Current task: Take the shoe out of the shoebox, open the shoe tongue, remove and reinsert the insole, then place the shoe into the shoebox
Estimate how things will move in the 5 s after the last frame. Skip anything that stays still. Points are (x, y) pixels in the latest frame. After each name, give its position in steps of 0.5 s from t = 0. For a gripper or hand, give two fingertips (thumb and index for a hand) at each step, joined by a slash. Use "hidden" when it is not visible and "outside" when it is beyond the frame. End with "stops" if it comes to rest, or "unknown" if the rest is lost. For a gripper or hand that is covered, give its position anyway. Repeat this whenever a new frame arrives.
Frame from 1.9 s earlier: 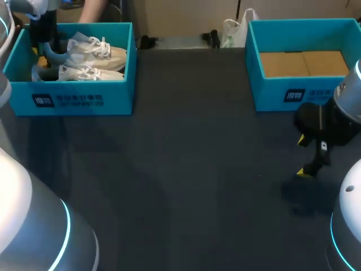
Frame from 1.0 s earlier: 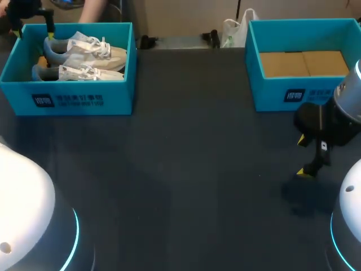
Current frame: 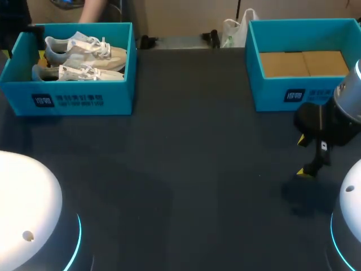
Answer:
white sneaker with black logo: (78, 80) (78, 80) (78, 80) (78, 80) (78, 80) (77, 80) (77, 79) (73, 74) (67, 60) (60, 42) (61, 32)
robot's left gripper: (40, 59)/(12, 59) (43, 68)/(14, 67) (46, 74)/(19, 73) (47, 80)/(22, 79) (45, 83)/(26, 83) (45, 87)/(28, 86) (38, 88)/(33, 88) (33, 83)/(28, 83) (23, 65)/(18, 65) (12, 46)/(6, 47) (12, 33)/(6, 33)

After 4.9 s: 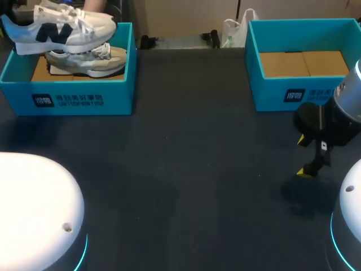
white sneaker with black logo: (60, 30) (68, 36) (88, 60) (126, 111) (153, 142) (168, 165) (188, 180) (205, 186) (218, 186) (228, 187) (228, 189)
robot's left gripper: (11, 34)/(4, 35) (18, 41)/(11, 41) (29, 61)/(22, 61) (67, 110)/(60, 110) (98, 142)/(91, 141) (99, 141)/(92, 140) (131, 167)/(125, 166) (145, 168)/(139, 167) (160, 173)/(154, 172) (171, 174)/(165, 173) (173, 176)/(168, 175)

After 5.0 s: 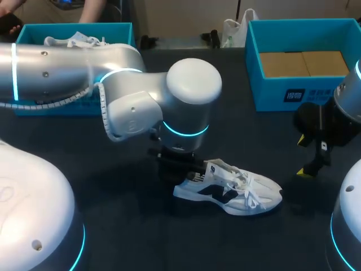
robot's left gripper: (173, 176)/(168, 175) (186, 174)/(164, 170) (181, 161)/(148, 165) (156, 153)/(125, 165) (144, 144)/(119, 166) (138, 141)/(122, 167) (121, 156)/(109, 181) (124, 158)/(117, 183) (128, 161)/(126, 186) (142, 162)/(143, 187) (155, 160)/(153, 185)

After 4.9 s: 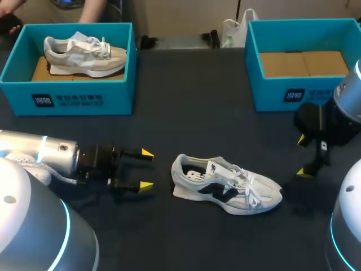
white sneaker with black logo: (226, 187) (226, 187) (226, 187) (226, 187) (226, 187) (226, 187) (226, 187) (226, 187) (222, 183) (215, 179) (210, 177)
hand on the left: (2, 15)/(20, 27) (2, 15)/(20, 27) (2, 15)/(20, 27) (2, 15)/(20, 27) (2, 15)/(20, 27) (2, 15)/(21, 26) (12, 19)/(13, 24) (31, 22)/(24, 26) (46, 23)/(38, 29) (46, 24)/(38, 30) (40, 24)/(34, 30)
hand on the right: outside outside outside outside outside (82, 21)/(86, 26) (89, 9)/(89, 17) (86, 4)/(82, 14) (85, 9)/(80, 19) (84, 14)/(82, 22) (81, 16)/(82, 23)
robot's left gripper: (152, 160)/(152, 185) (166, 161)/(163, 186) (177, 163)/(173, 188) (185, 164)/(179, 189) (188, 166)/(182, 189) (192, 168)/(185, 191) (196, 169)/(189, 193) (199, 170)/(192, 193) (196, 169)/(191, 191) (184, 167)/(182, 189) (182, 167)/(180, 189)

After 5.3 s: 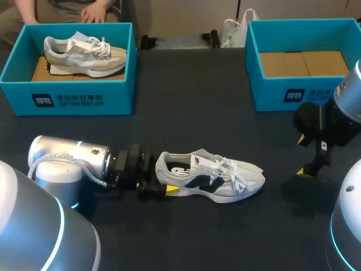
robot's right gripper: (301, 175)/(302, 148) (287, 160)/(296, 137) (254, 153)/(276, 133) (227, 146)/(257, 132) (204, 157)/(237, 147) (194, 158)/(226, 147) (186, 159)/(217, 147) (186, 162)/(215, 152) (188, 165)/(217, 156) (193, 168)/(221, 159) (196, 165)/(224, 158)

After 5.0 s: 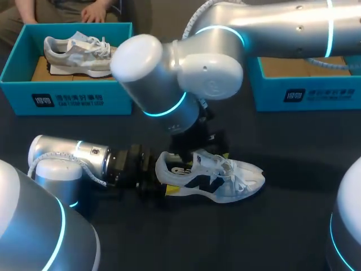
robot's right gripper: (196, 165)/(224, 158) (207, 161)/(222, 158) (210, 161)/(225, 158) (218, 160)/(219, 160) (229, 156)/(230, 156) (244, 159)/(245, 159) (249, 168)/(250, 168) (248, 172)/(262, 171) (258, 161)/(275, 158) (250, 139)/(268, 127) (227, 135)/(227, 134)

